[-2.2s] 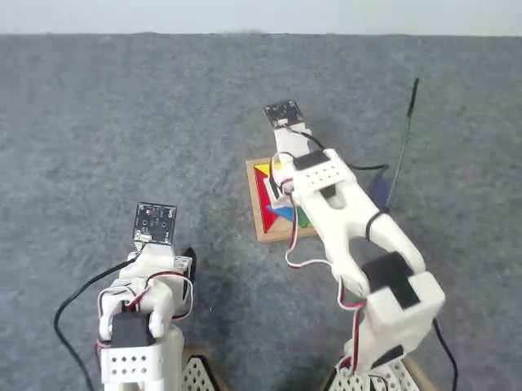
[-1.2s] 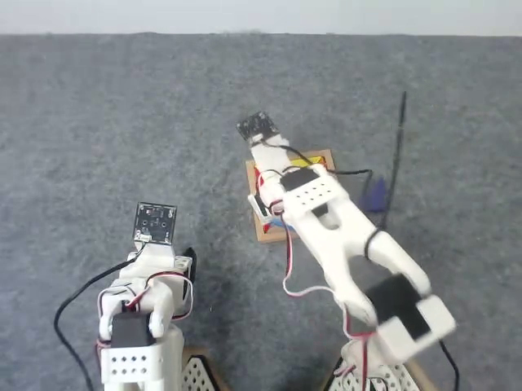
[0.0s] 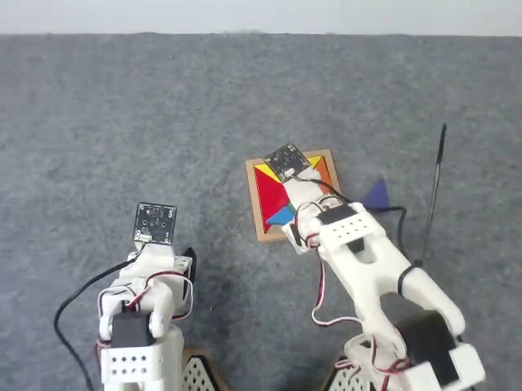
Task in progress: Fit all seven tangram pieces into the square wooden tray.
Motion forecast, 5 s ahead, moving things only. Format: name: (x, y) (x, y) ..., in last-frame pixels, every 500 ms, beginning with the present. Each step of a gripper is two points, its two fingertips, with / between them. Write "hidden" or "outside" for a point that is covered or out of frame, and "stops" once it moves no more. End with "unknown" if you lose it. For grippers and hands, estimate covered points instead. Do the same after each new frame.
right gripper: (298, 218)/(314, 209) (296, 213)/(312, 205) (285, 212)/(302, 204) (281, 213)/(298, 204) (279, 214)/(295, 205) (282, 213)/(298, 204) (317, 203)/(335, 197) (356, 193)/(377, 190) (366, 192)/(389, 191) (369, 196)/(394, 198) (369, 196)/(393, 199)

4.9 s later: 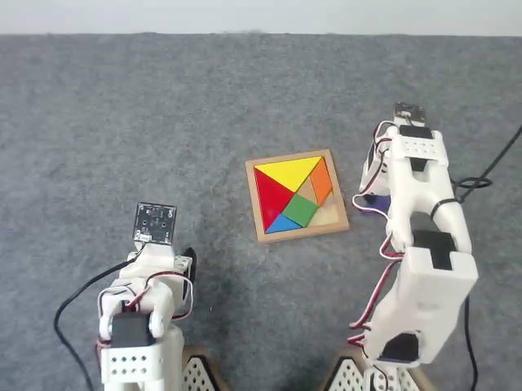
purple triangle: (378, 201) (376, 198) (374, 195) (372, 195) (369, 195) (352, 199) (335, 203) (329, 208) (328, 209) stops
right gripper: (369, 197)/(393, 199) (367, 193)/(391, 198) (365, 188)/(388, 197) (364, 186)/(385, 197) (362, 184)/(383, 196) (344, 189)/(365, 198) (325, 195)/(347, 199) (321, 200)/(342, 202) (319, 202)/(341, 204) (319, 200)/(344, 201) (321, 205)/(346, 205)

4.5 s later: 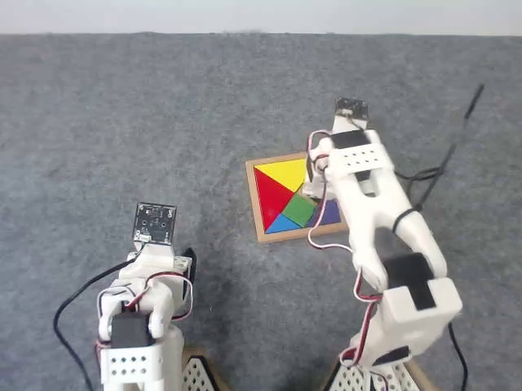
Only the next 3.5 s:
right gripper: (319, 200)/(344, 201) (321, 205)/(346, 205) (323, 210)/(349, 209) (325, 215)/(351, 213) (328, 216)/(353, 215) (333, 224)/(357, 223) (338, 234)/(361, 232) (342, 245)/(365, 242)

